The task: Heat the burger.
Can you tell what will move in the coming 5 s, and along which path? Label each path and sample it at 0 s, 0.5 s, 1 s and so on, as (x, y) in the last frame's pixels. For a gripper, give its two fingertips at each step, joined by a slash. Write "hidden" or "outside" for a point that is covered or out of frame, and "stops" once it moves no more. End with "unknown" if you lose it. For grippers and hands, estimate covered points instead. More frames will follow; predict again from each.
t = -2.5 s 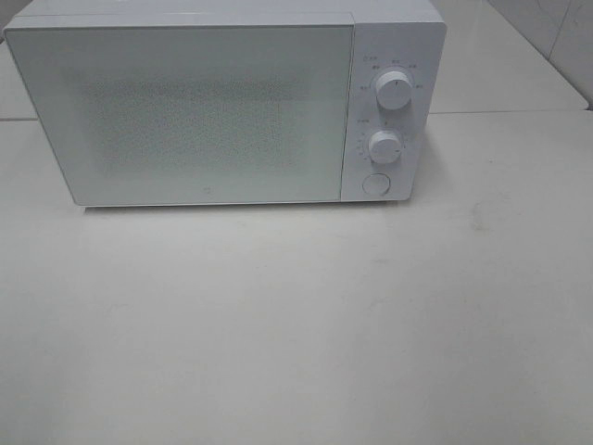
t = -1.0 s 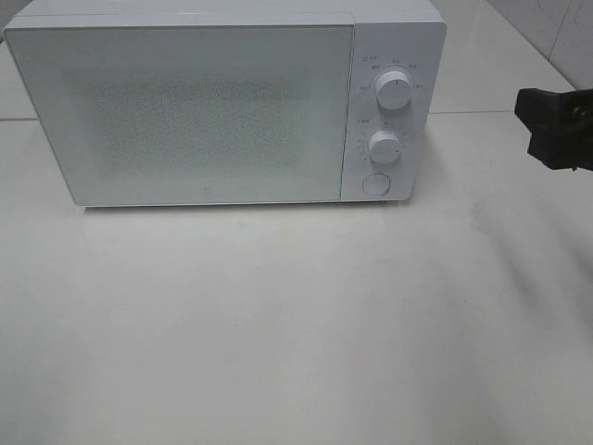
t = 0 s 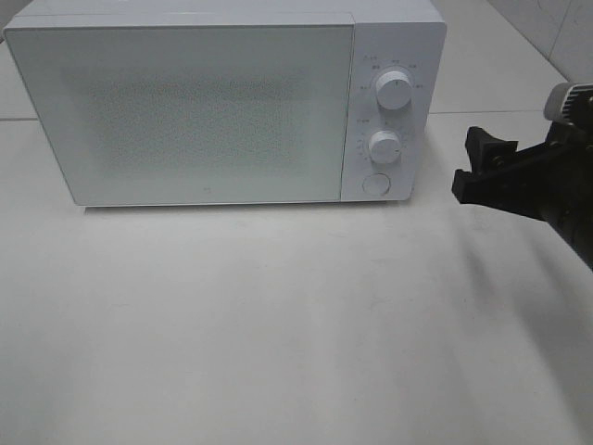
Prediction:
black robot gripper: (468, 136)/(475, 130) (417, 195)/(424, 192) (375, 193)/(383, 191) (365, 187)/(372, 186) (369, 185)/(376, 183) (384, 187)/(387, 182) (396, 192)/(396, 185) (394, 207)/(394, 200) (387, 206)/(387, 199) (378, 194)/(378, 188) (374, 190)/(374, 184)

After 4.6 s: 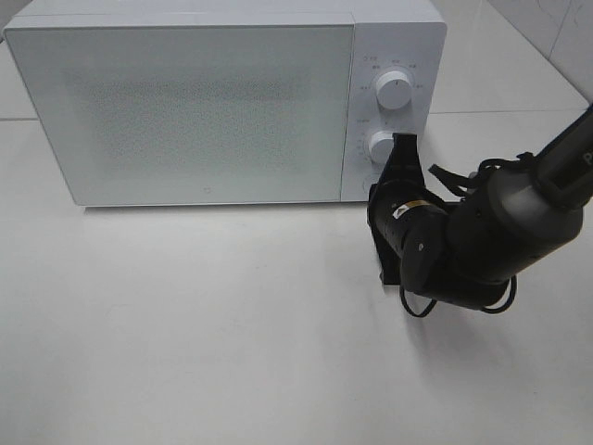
white microwave door: (190, 114) (190, 114) (190, 114) (190, 114) (180, 137) (147, 182) (120, 205) stops
black robot gripper: (374, 192)/(374, 185) (374, 189)/(374, 183) (374, 188)/(374, 181) (374, 187)/(374, 181) (374, 186)/(374, 180) (375, 186)/(375, 180) (375, 185)/(375, 179) (373, 181)/(373, 175) (371, 184)/(371, 178) (374, 198)/(375, 192) (400, 222)/(408, 214)

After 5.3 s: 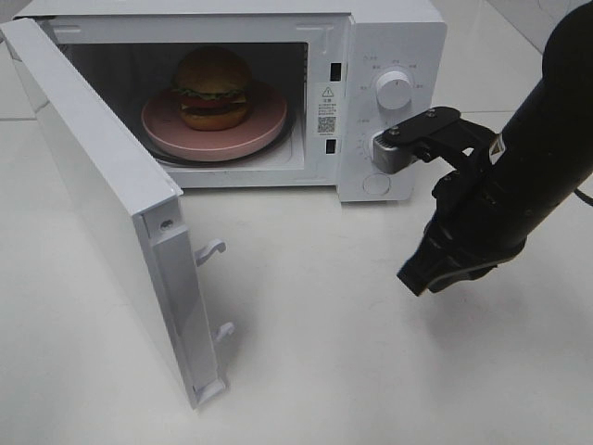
black robot gripper: (428, 243)/(439, 232) (445, 283)/(489, 265) (457, 278)/(518, 255) (464, 270)/(521, 246) (439, 249)/(490, 226) (381, 207)/(428, 186) (330, 182)/(374, 164) (291, 182)/(331, 163) (259, 179)/(294, 159) (241, 180)/(272, 159) (230, 176)/(259, 156)

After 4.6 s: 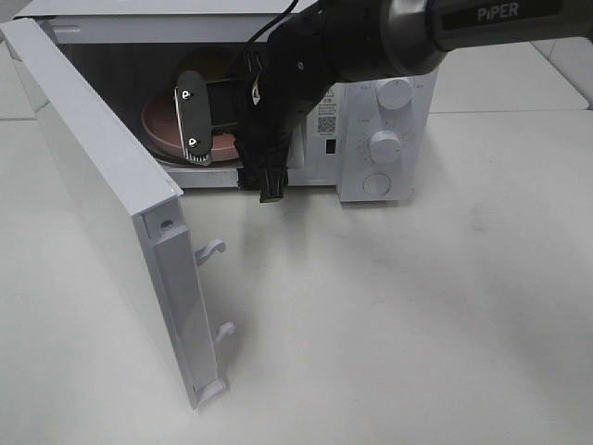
pink plate: (214, 121) (214, 121) (214, 121) (215, 120) (216, 120) (223, 120) (228, 126) (222, 140) (234, 158) (272, 184) (324, 206)
burger: (213, 89) (213, 89) (213, 89) (213, 89) (214, 89) (220, 90) (223, 95) (216, 104) (226, 119) (264, 142) (314, 164)
black robot gripper: (238, 181)/(269, 159) (228, 174)/(257, 156) (221, 164)/(243, 146) (224, 158)/(236, 146) (228, 155)/(234, 146) (240, 154)/(245, 146) (255, 157)/(259, 149) (266, 164)/(270, 156) (289, 178)/(293, 169) (330, 202)/(334, 192) (384, 268)/(379, 256)

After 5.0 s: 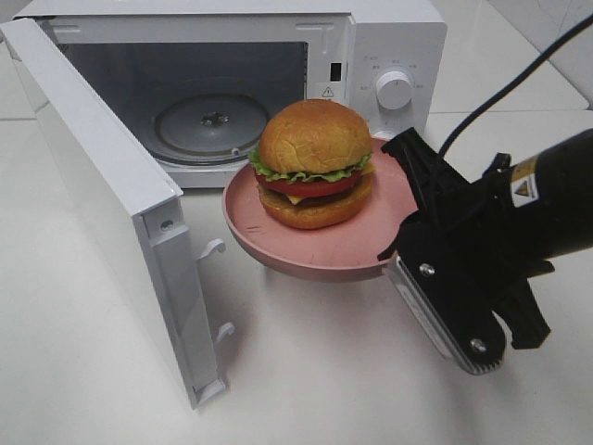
pink plate: (324, 206) (408, 227) (519, 204) (591, 185) (591, 172) (591, 209) hidden (591, 313) (591, 323) (591, 317) (591, 315)
burger: (314, 164) (389, 174) (505, 148) (591, 130) hidden hidden hidden hidden hidden hidden hidden
black robot gripper: (384, 268)/(379, 256) (473, 310)/(460, 287) (568, 294)/(559, 271) outside outside (591, 269)/(591, 255) (591, 315)/(591, 303) (590, 335)/(590, 324) (573, 348)/(579, 335) (556, 350)/(575, 326) (560, 328)/(578, 301)

